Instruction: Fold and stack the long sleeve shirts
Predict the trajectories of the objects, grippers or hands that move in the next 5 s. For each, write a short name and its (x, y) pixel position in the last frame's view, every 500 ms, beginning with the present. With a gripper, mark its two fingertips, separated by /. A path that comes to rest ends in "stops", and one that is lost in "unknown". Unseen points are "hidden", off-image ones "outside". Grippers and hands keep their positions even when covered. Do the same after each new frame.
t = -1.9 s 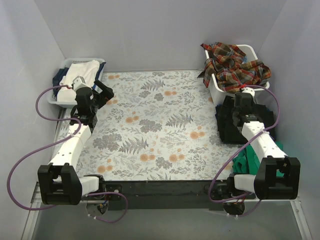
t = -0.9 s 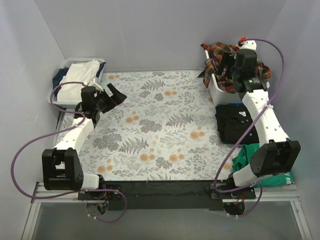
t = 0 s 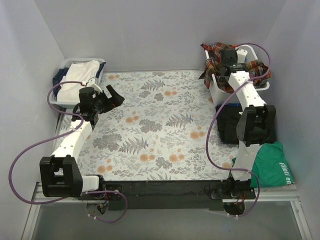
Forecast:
plaid long sleeve shirt: (234, 68) (206, 66) (157, 116) (142, 131) (142, 131) (143, 131) (148, 131) (158, 129) (177, 122) (178, 122) (179, 121)
robot's left gripper: (111, 104)/(124, 98) (109, 97)/(123, 91) (85, 96)/(98, 83) (89, 113)/(103, 100) (99, 134)/(112, 123) (99, 135)/(113, 124) (99, 135)/(113, 123) (103, 127)/(117, 117) (129, 137)/(144, 131) (140, 148)/(153, 147) (148, 145)/(154, 145)
robot's right gripper: (232, 81)/(232, 81) (209, 55)/(209, 55) (166, 102)/(181, 91) (170, 97)/(185, 91) (154, 116)/(165, 108) (177, 140)/(189, 131) (178, 137)/(178, 137) (189, 95)/(189, 95) (183, 84)/(183, 84) (187, 83)/(187, 83) (192, 83)/(192, 83)

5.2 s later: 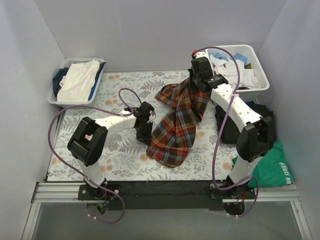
plaid long sleeve shirt: (179, 121) (157, 114) (157, 114) (158, 115) (158, 115) (161, 110) (165, 104) (153, 99) (155, 104) (162, 81) (179, 88)
robot's left gripper: (149, 145)/(150, 145) (114, 108)/(115, 108) (109, 102)/(121, 95) (122, 130)/(136, 124) (129, 139)/(137, 136) (130, 117)/(131, 117) (115, 81)/(116, 81) (80, 64)/(81, 64) (92, 55)/(94, 54) (110, 46)/(111, 46) (55, 70)/(57, 71)
robot's right gripper: (193, 84)/(193, 84) (200, 104)/(200, 104) (190, 102)/(190, 102) (185, 103)/(185, 103) (186, 102)/(186, 102) (197, 95)/(197, 95) (208, 78)/(208, 78) (226, 77)/(226, 77) (220, 49)/(220, 49) (196, 51)/(196, 51) (269, 84)/(269, 84)

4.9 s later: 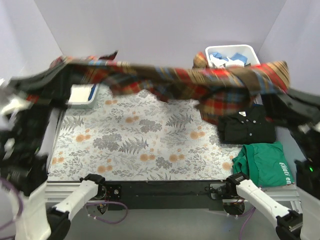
plaid long sleeve shirt: (182, 83) (153, 125) (164, 118) (167, 130) (167, 130) (167, 130) (163, 135) (165, 143) stops
robot's left gripper: (67, 56)/(69, 56) (49, 38)/(51, 39) (116, 71)/(117, 71) (105, 87)/(118, 81) (124, 114)/(137, 110) (123, 133)/(136, 130) (114, 141)/(128, 137) (108, 136)/(122, 130) (127, 127)/(139, 120) (135, 126)/(145, 120) (140, 120)/(142, 119)
robot's right gripper: (260, 72)/(260, 72) (269, 47)/(269, 47) (196, 49)/(196, 49) (195, 61)/(209, 62) (181, 102)/(195, 99) (183, 130)/(197, 126) (183, 141)/(196, 136) (185, 161)/(198, 157) (175, 127)/(189, 123) (177, 118)/(192, 114) (181, 115)/(195, 112)

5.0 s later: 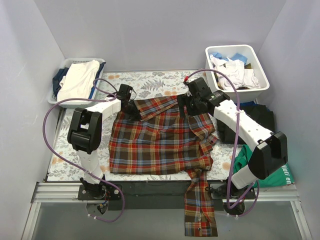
plaid long sleeve shirt: (165, 143) (164, 141) (161, 136) (158, 132) (158, 132) (155, 133) (154, 135) stops
robot's left gripper: (140, 119)/(141, 119) (140, 102)/(141, 102) (120, 80)/(121, 80) (117, 78)/(118, 77) (121, 82)/(122, 81) (108, 88)/(109, 88) (107, 97)/(115, 89) (150, 101)/(160, 97) (155, 109)/(159, 108) (153, 112)/(154, 112) (154, 113)/(155, 112)
robot's right gripper: (181, 115)/(196, 112) (186, 119)/(200, 115) (193, 103)/(193, 103) (193, 67)/(193, 67) (184, 81)/(199, 79) (190, 112)/(201, 113) (180, 120)/(186, 121) (170, 119)/(177, 118) (167, 130)/(173, 127) (188, 117)/(197, 117) (173, 125)/(179, 126)

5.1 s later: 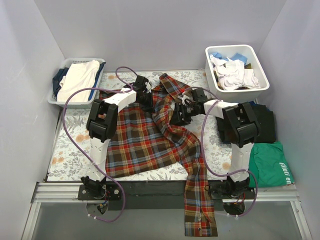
plaid long sleeve shirt: (152, 137) (152, 137) (157, 136) (164, 132) (154, 129) (156, 130) (158, 130) (157, 127) (156, 120) (155, 116) (155, 116)
robot's left gripper: (154, 113)/(155, 112) (153, 113)/(154, 112) (149, 110)/(151, 109) (136, 108)/(138, 107) (110, 106)/(112, 105) (114, 103)/(121, 99) (116, 109)/(124, 105) (115, 119)/(123, 115) (112, 102)/(120, 98) (106, 109)/(117, 103) (101, 143)/(112, 136)
robot's right gripper: (168, 124)/(174, 126) (169, 124)/(169, 124) (199, 110)/(199, 110) (201, 118)/(213, 117) (194, 124)/(205, 123) (197, 143)/(205, 142) (201, 124)/(211, 123) (185, 115)/(195, 115) (187, 104)/(197, 105) (194, 94)/(205, 94) (196, 130)/(207, 131)

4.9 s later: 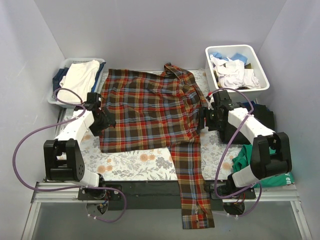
plaid long sleeve shirt: (155, 116) (155, 116) (155, 116) (155, 116) (156, 116) (158, 118) (158, 116) (158, 112) (158, 109) stops
robot's left gripper: (102, 134)/(113, 127) (96, 150)/(106, 142) (102, 155)/(110, 148) (99, 154)/(108, 145) (104, 148)/(105, 147) (104, 145)/(105, 144) (102, 140)/(103, 139) (103, 128)/(104, 127) (100, 120)/(107, 113) (101, 128)/(108, 120) (102, 140)/(109, 133)
robot's right gripper: (197, 129)/(208, 129) (194, 134)/(204, 135) (193, 137)/(203, 138) (190, 140)/(200, 140) (196, 138)/(196, 138) (200, 144)/(200, 144) (201, 138)/(201, 138) (199, 121)/(199, 121) (192, 113)/(200, 114) (194, 134)/(204, 134) (193, 147)/(203, 147)

